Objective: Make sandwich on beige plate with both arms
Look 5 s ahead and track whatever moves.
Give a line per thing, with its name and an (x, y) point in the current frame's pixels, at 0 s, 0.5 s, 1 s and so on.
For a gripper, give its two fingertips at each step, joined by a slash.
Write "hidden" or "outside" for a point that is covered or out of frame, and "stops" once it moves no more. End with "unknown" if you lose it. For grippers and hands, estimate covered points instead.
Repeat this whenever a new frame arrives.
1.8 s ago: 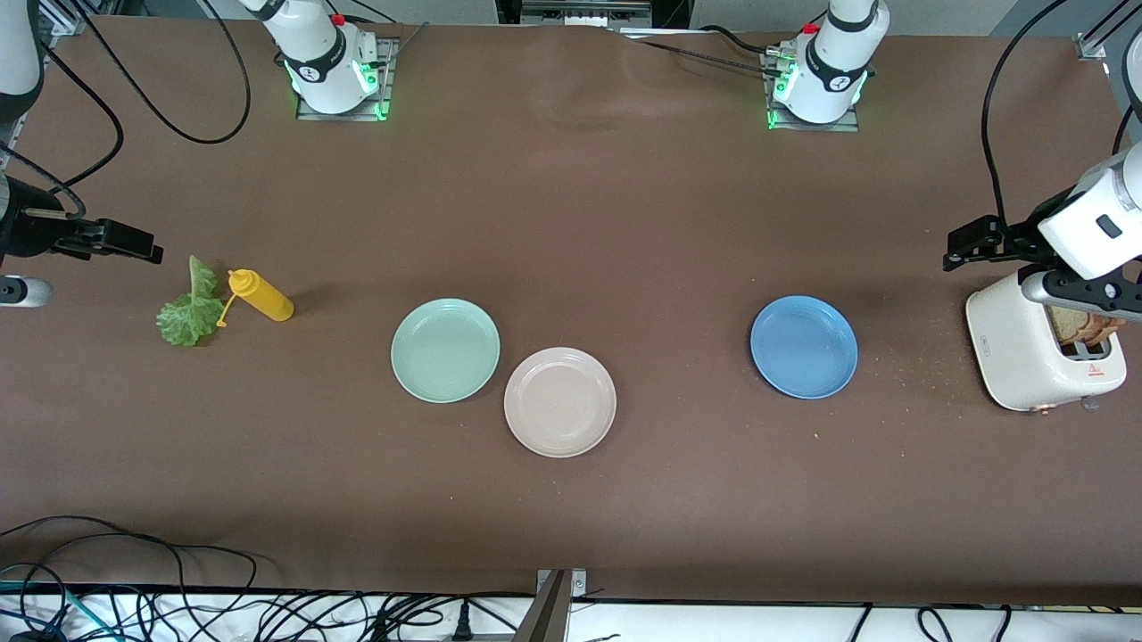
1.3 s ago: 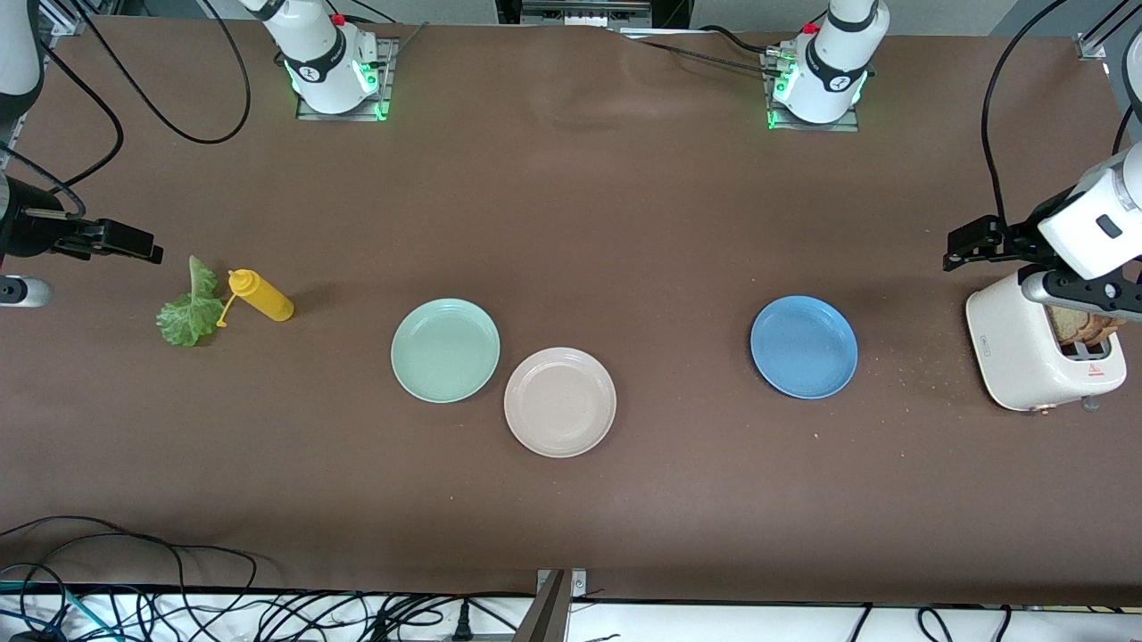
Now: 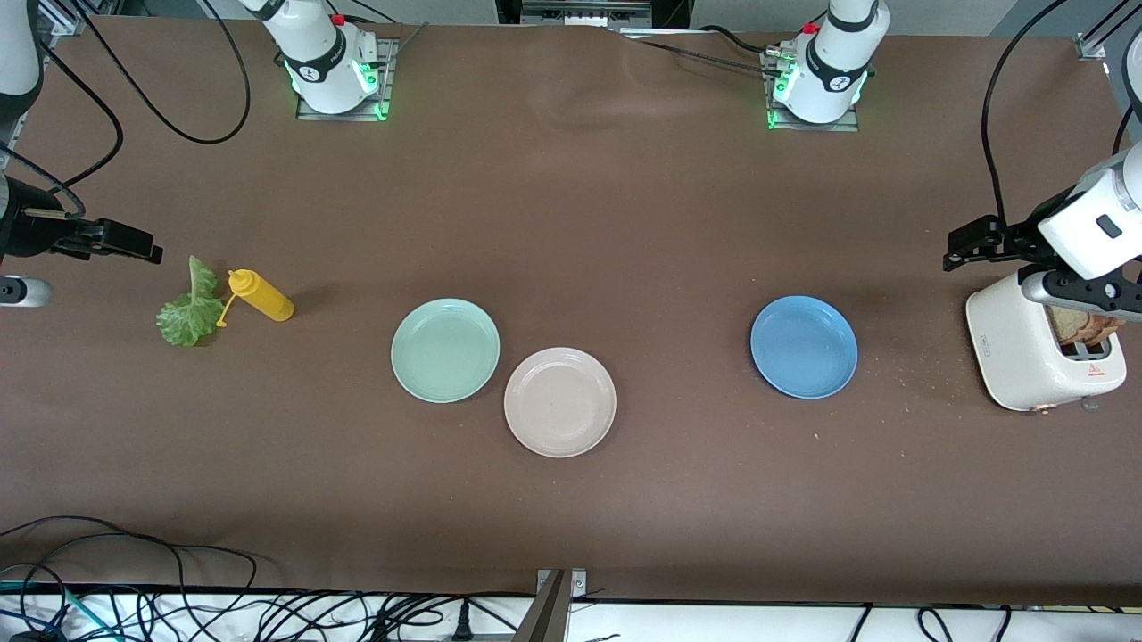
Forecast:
robot's left gripper: (947, 264)/(1016, 277) (948, 264)/(1017, 277) (992, 271)/(1064, 277) (1011, 289)/(1074, 289) (1056, 295)/(1123, 291) (1057, 300)/(1120, 295) (1056, 300)/(1117, 294) (1051, 301)/(1110, 294) (1049, 301)/(1097, 296) (1070, 298)/(1079, 297) (1078, 298)/(1086, 298)

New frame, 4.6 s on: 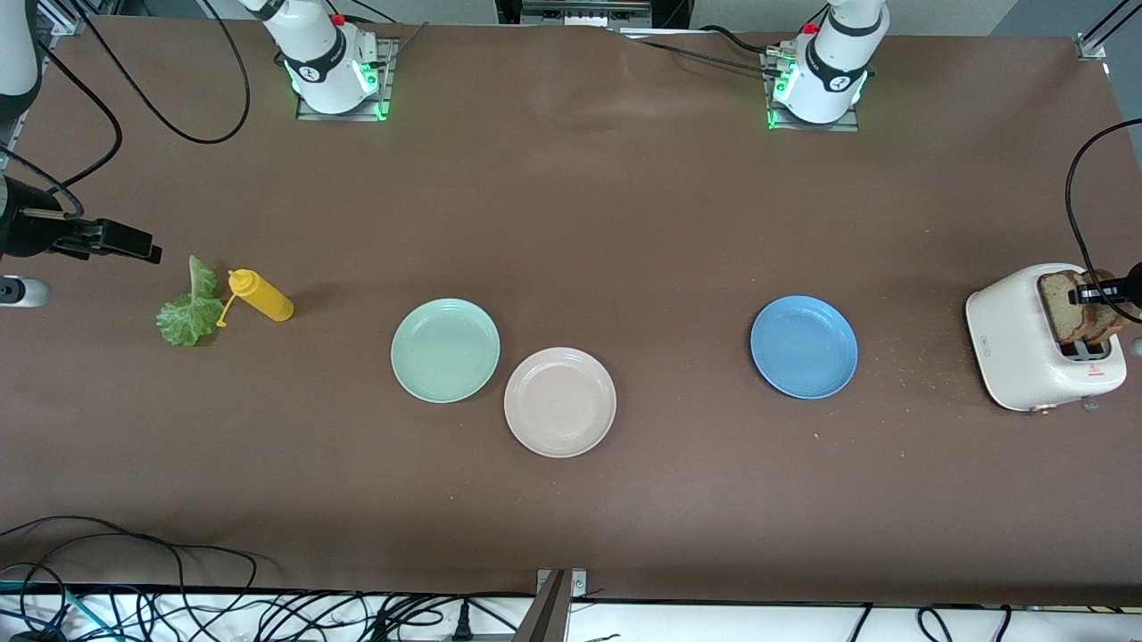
light brown bread slice: (1064, 309) (1067, 310) (1082, 310) (1087, 303) (943, 310) (788, 311) (670, 332) (604, 365) (567, 391) (559, 393) (563, 400)
robot's left gripper: (1072, 298)/(1080, 297) (1080, 299)/(1088, 298) (1108, 296)/(1114, 295) (1120, 282)/(1126, 282) (992, 291)/(997, 291) (812, 304)/(814, 305) (697, 321)/(698, 321) (623, 355)/(625, 355) (589, 379)/(591, 378) (578, 380)/(580, 379) (579, 382)/(593, 383)

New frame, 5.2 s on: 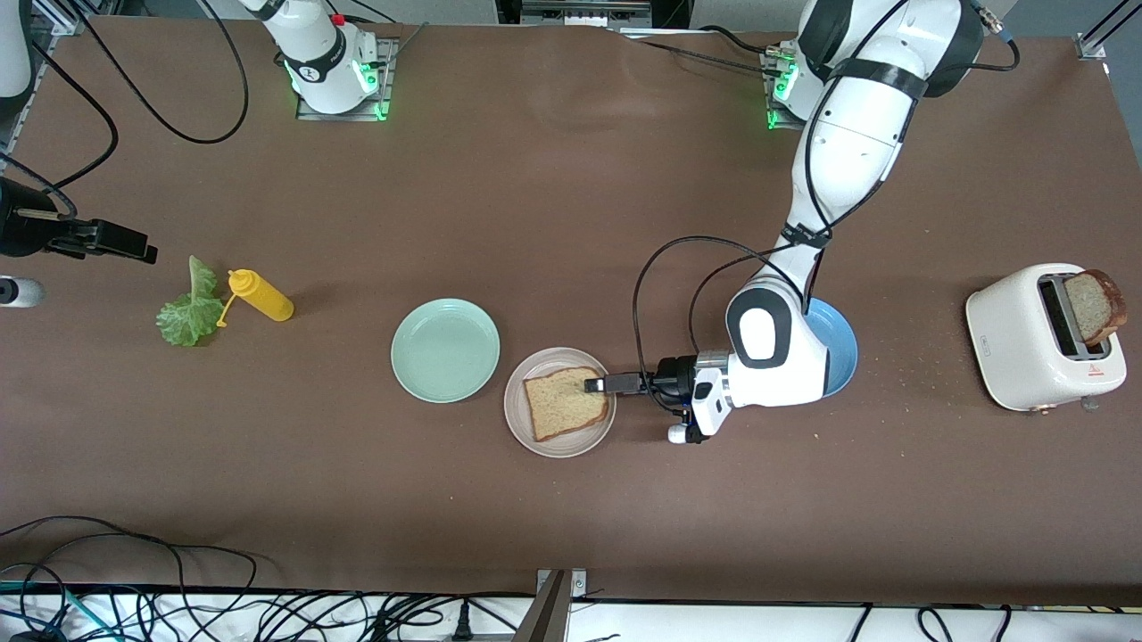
green lettuce leaf: (191, 309) (191, 309) (191, 309) (191, 309) (191, 308) (184, 305) (172, 302) (138, 297) (154, 299) (344, 323) (498, 352)
robot's left gripper: (583, 385)/(603, 386) (613, 398)/(638, 399) (713, 389)/(746, 384) (854, 368)/(894, 360) (897, 362)/(946, 355) (917, 359)/(972, 353) (924, 359)/(980, 352) (937, 358)/(996, 350) (939, 357)/(998, 350) (922, 352)/(983, 352) (923, 351)/(984, 352)
robot's right gripper: (85, 252)/(150, 256) (51, 254)/(121, 264) (81, 283)/(139, 294) (128, 288)/(177, 298) (160, 287)/(205, 297) (172, 288)/(203, 294) (183, 293)/(189, 294) (152, 291)/(157, 292) (148, 278)/(154, 278) (340, 303)/(345, 300) (475, 344)/(480, 341)

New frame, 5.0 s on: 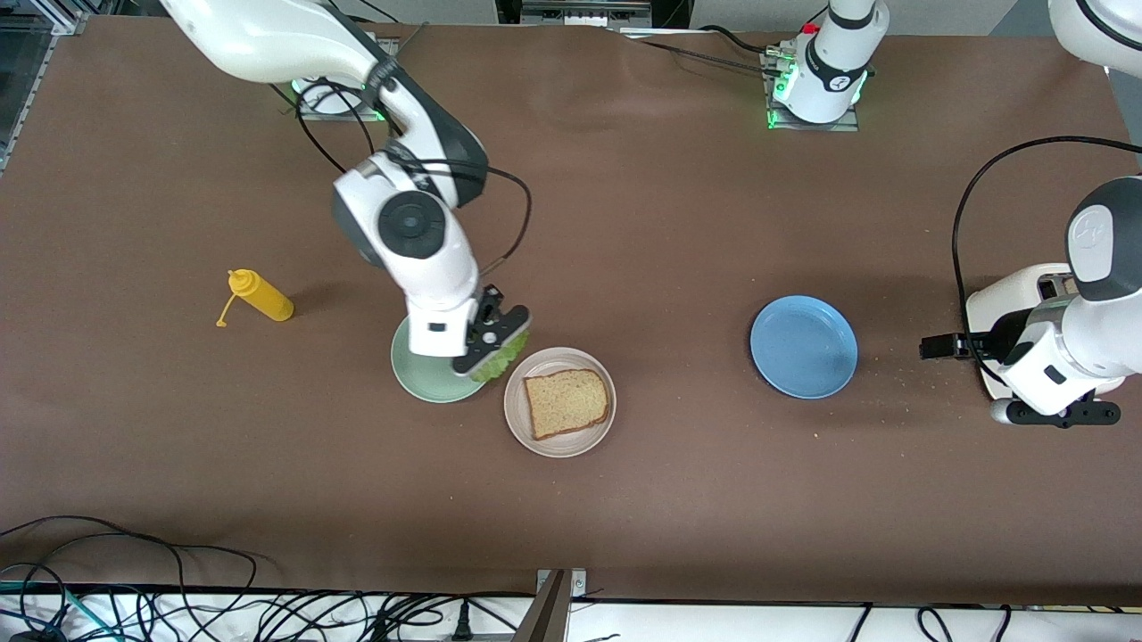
green lettuce leaf: (494, 351) (536, 359) (571, 366) (571, 368) (569, 378) (567, 380) (566, 385) (568, 384) (571, 402) (568, 408) (564, 415)
robot's right gripper: (469, 341)/(473, 338) (532, 365)/(535, 361) (551, 369)/(553, 365) (551, 372)/(553, 368) (551, 385)/(553, 381) (547, 387)/(549, 383) (545, 392)/(547, 388) (546, 392)/(550, 385) (536, 403)/(552, 372) (527, 407)/(546, 375) (466, 408)/(505, 368)

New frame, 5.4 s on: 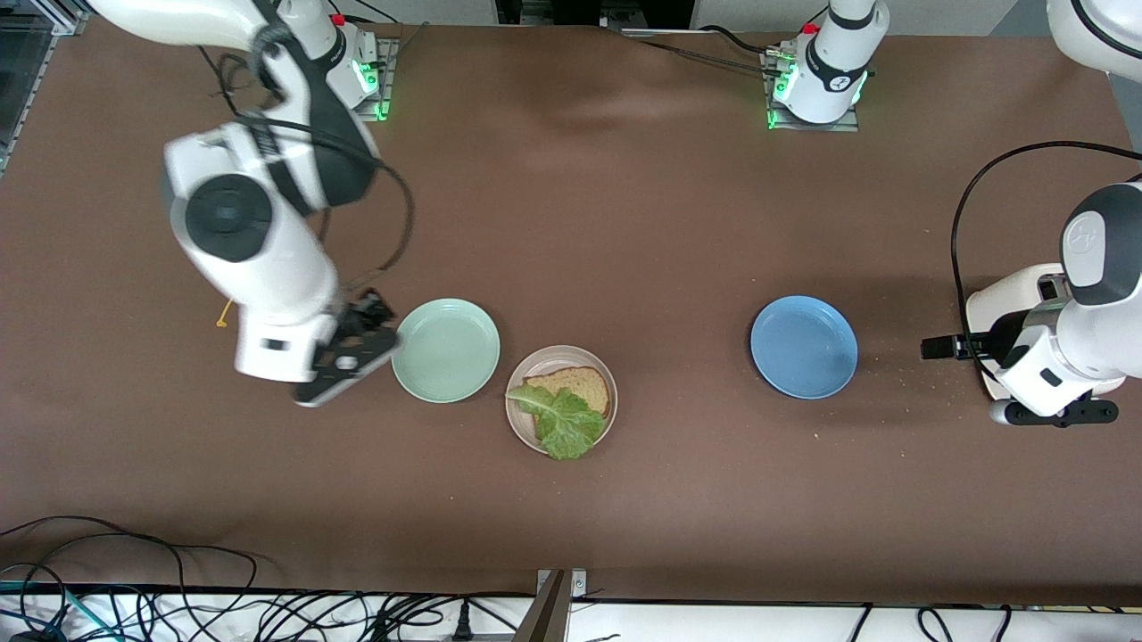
yellow mustard bottle: (260, 296) (260, 296) (260, 296) (260, 296) (260, 296) (260, 296) (260, 296) (262, 297) (270, 310) (312, 341) (352, 358)
robot's right gripper: (315, 372)/(372, 336) (150, 334)/(222, 312) (120, 312)/(178, 286) (136, 298)/(176, 261) (174, 283)/(196, 239) (214, 304)/(230, 259) (232, 316)/(246, 272) (259, 326)/(271, 282) (286, 328)/(292, 303) (322, 360)/(324, 347) (386, 380)/(388, 371)

